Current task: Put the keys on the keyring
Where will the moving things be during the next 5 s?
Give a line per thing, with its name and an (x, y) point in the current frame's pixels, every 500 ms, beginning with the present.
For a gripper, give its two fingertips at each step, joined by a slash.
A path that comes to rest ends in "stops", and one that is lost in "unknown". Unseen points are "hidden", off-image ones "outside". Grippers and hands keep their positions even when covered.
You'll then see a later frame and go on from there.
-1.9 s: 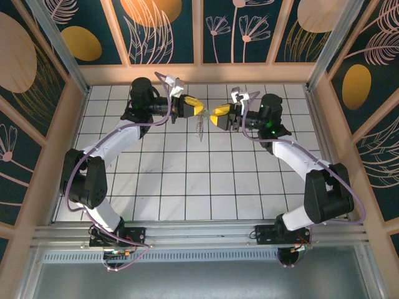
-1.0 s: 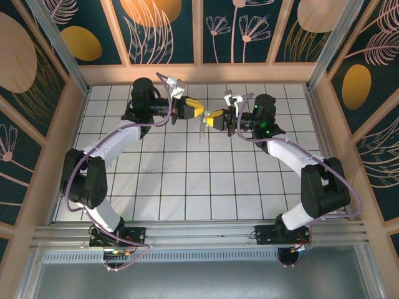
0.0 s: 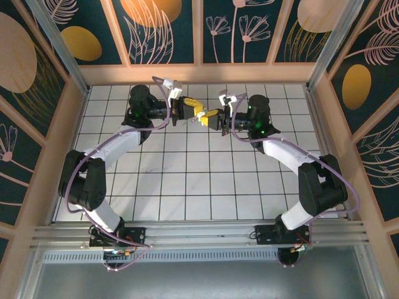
metal key holder with rings: (193, 121) (197, 123) (198, 123) (197, 125) (198, 126) (199, 127) (199, 129) (201, 129) (201, 128) (205, 128) (207, 128)
key with green tag: (202, 115) (204, 112) (204, 110) (203, 110) (205, 112) (207, 114) (207, 118) stops
robot's right gripper: (202, 118)/(202, 118) (205, 115)/(205, 115) (199, 112)/(199, 112) (198, 112)/(198, 112) (203, 119)/(205, 116) (218, 114)/(222, 109) (211, 114)/(214, 108) (210, 113)/(210, 113) (208, 115)/(208, 115) (209, 121)/(210, 116) (217, 113)/(220, 106)

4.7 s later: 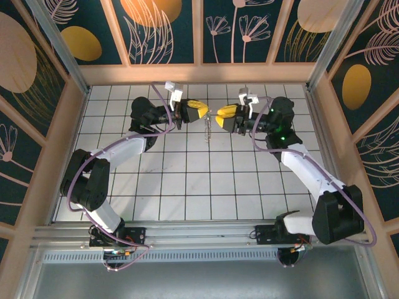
robot's left gripper: (207, 108)/(207, 108) (207, 108)/(207, 108) (207, 109)/(207, 109) (207, 107)/(207, 107) (207, 101)/(208, 104) (203, 94)/(204, 101) (204, 108)/(204, 114) (204, 110)/(204, 115) (205, 112)/(204, 116) stops
robot's right gripper: (217, 118)/(218, 113) (213, 113)/(215, 107) (209, 113)/(210, 108) (209, 111)/(209, 110) (209, 110)/(209, 110) (210, 105)/(210, 105) (211, 113)/(211, 113) (208, 116)/(208, 116) stops

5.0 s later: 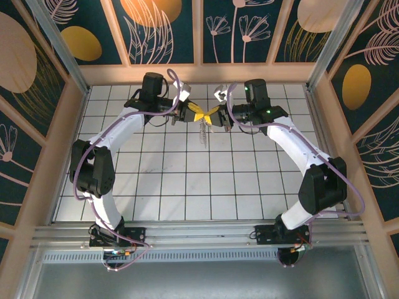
metal key holder with rings: (203, 132) (202, 130) (202, 128) (203, 127) (199, 125) (195, 123) (199, 126) (194, 130) (199, 128) (204, 124) (208, 124)
key with green tag: (209, 126) (206, 123) (207, 117) (208, 116) (206, 115) (203, 115) (205, 114) (204, 116) (206, 117) (208, 117) (210, 118)
robot's left gripper: (203, 115)/(203, 115) (203, 116)/(203, 116) (202, 107)/(202, 107) stops
robot's right gripper: (206, 117)/(206, 117) (210, 115)/(213, 110) (215, 118)/(219, 112) (208, 121)/(210, 114) (208, 120)/(208, 120) (204, 121)/(204, 121) (205, 119)/(205, 119) (200, 119)/(200, 119) (214, 121)/(216, 116) (222, 109)/(226, 104) (217, 110)/(220, 104)

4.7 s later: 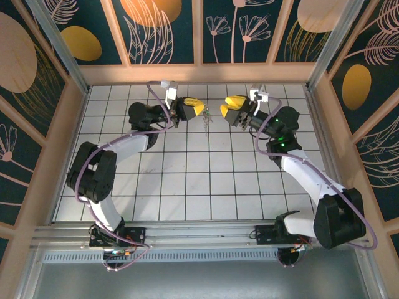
metal key holder with rings: (206, 121) (208, 126) (207, 130) (205, 130) (205, 129) (206, 128) (207, 128) (208, 128) (212, 124) (216, 119) (218, 116)
key with green tag: (209, 116) (211, 119) (211, 120) (211, 121) (211, 120) (212, 120) (213, 120) (214, 121) (218, 117) (221, 113) (224, 110)
robot's left gripper: (204, 106)/(204, 106) (206, 108)/(206, 108) (206, 109)/(206, 109) (207, 109)/(207, 109) (207, 109)/(207, 109) (207, 109)/(207, 109) (207, 108)/(207, 108) (208, 95)/(209, 110) (199, 80)/(207, 96) (202, 72)/(211, 85) (203, 73)/(211, 89)
robot's right gripper: (222, 106)/(227, 100) (215, 111)/(217, 105) (214, 110)/(216, 104) (210, 108)/(212, 104) (212, 107)/(215, 103) (215, 109)/(217, 103) (210, 109)/(210, 109) (213, 110)/(213, 110) (218, 104)/(218, 104) (223, 101)/(223, 101) (223, 96)/(223, 96)

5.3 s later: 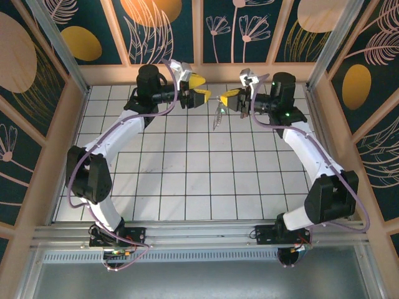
metal key holder with rings: (218, 115) (218, 123) (216, 126) (210, 127) (208, 127) (207, 127) (207, 126) (207, 126) (207, 126) (206, 125) (203, 123)
key with green tag: (223, 109) (223, 115) (218, 119) (216, 119) (214, 118) (212, 118) (211, 117) (210, 117) (210, 116) (210, 114) (209, 113)
robot's left gripper: (204, 81)/(210, 92) (206, 94)/(207, 103) (208, 102)/(207, 108) (208, 105)/(207, 110) (208, 106)/(207, 111) (206, 108)/(206, 108) (206, 108)/(206, 108) (207, 109)/(207, 109) (206, 106)/(206, 106) stops
robot's right gripper: (222, 97)/(222, 97) (222, 105)/(222, 105) (215, 108)/(215, 108) (212, 110)/(212, 110) (210, 109)/(210, 109) (208, 109)/(208, 109) (208, 108)/(208, 108) (214, 109)/(216, 104) (217, 118)/(219, 111) (211, 118)/(212, 111) (209, 118)/(209, 118)

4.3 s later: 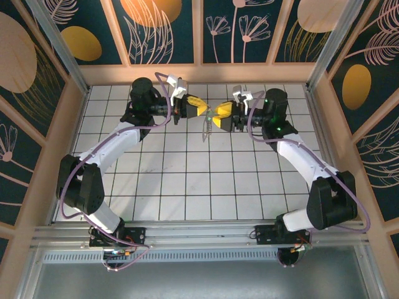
metal key holder with rings: (206, 126) (204, 124) (202, 121) (200, 119) (201, 118) (202, 116) (204, 116) (206, 118) (206, 123) stops
robot's right gripper: (214, 119)/(215, 111) (209, 117)/(209, 117) (204, 118)/(204, 118) (205, 119)/(205, 116) (221, 120)/(224, 114) (223, 104)/(227, 99) (212, 107)/(215, 101) (211, 105)/(213, 99) (209, 104)/(210, 102) (209, 104)/(209, 104) (210, 106)/(210, 106)

